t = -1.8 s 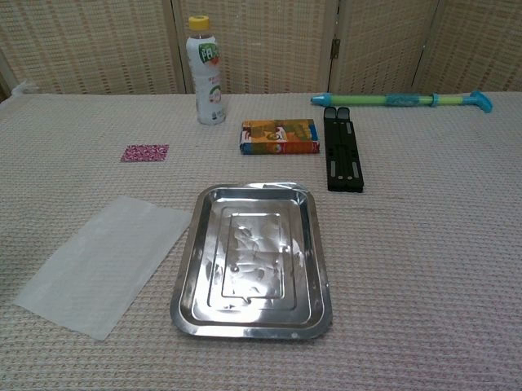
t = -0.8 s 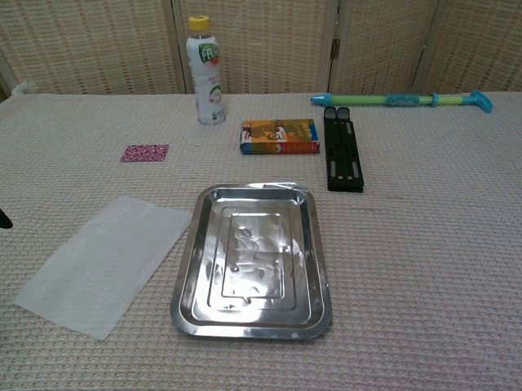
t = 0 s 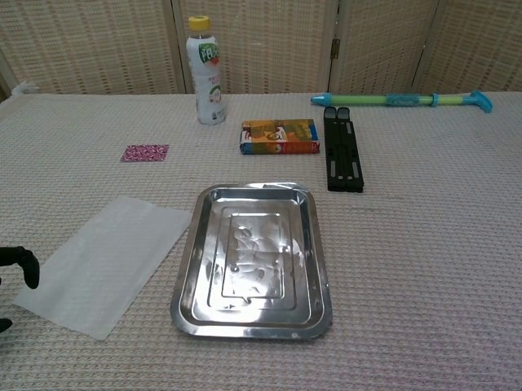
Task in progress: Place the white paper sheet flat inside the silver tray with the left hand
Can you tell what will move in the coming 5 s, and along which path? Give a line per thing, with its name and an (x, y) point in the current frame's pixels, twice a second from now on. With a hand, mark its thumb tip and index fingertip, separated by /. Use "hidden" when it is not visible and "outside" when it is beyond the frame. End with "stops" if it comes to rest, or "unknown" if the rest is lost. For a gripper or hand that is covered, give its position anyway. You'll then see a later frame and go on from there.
white paper sheet: (104, 264) (104, 264) (104, 264) (107, 263) (111, 250) (111, 217) (129, 182) (196, 211) (243, 236) (253, 259) (260, 264)
left hand: (11, 323)/(34, 288) (18, 320)/(40, 289) (28, 316)/(49, 288) (43, 307)/(63, 285) (48, 274)/(65, 272) (46, 224)/(59, 231) (61, 189)/(75, 196) (135, 217)/(148, 223) (200, 264)/(218, 248) (219, 290)/(252, 252) (239, 303)/(278, 261)

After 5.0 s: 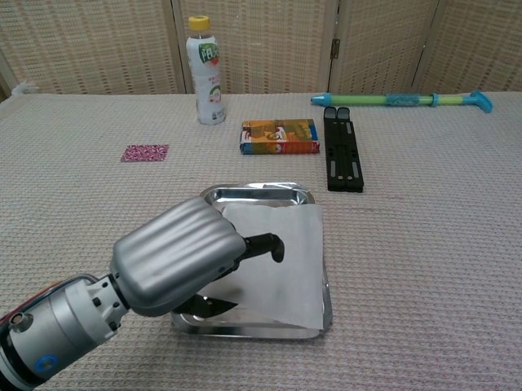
white paper sheet: (260, 264) (259, 259) (255, 264) (251, 266) (249, 267) (242, 264) (242, 268) (242, 269) (242, 269) (242, 269) (244, 262)
left hand: (239, 303)/(278, 261) (231, 297)/(304, 217) (221, 303)/(306, 226) (214, 305)/(306, 232) (206, 306)/(302, 234) (184, 297)/(282, 225) (168, 295)/(269, 227) (175, 249)/(251, 204) (163, 288)/(223, 287) (177, 306)/(233, 315) (192, 311)/(242, 321)

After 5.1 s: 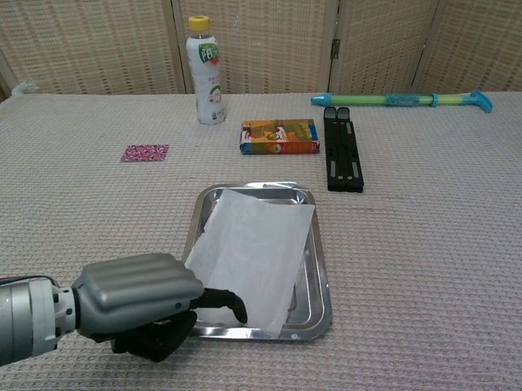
white paper sheet: (244, 260) (259, 260) (258, 261) (258, 261) (258, 261) (258, 260) (253, 262) stops
left hand: (194, 313)/(244, 323) (217, 315)/(268, 324) (225, 282)/(280, 278) (237, 236)/(282, 226) (243, 224)/(281, 219) (247, 228)/(278, 226) (241, 227)/(271, 227) (237, 226)/(263, 226) (243, 214)/(272, 214) (184, 137)/(236, 121) outside

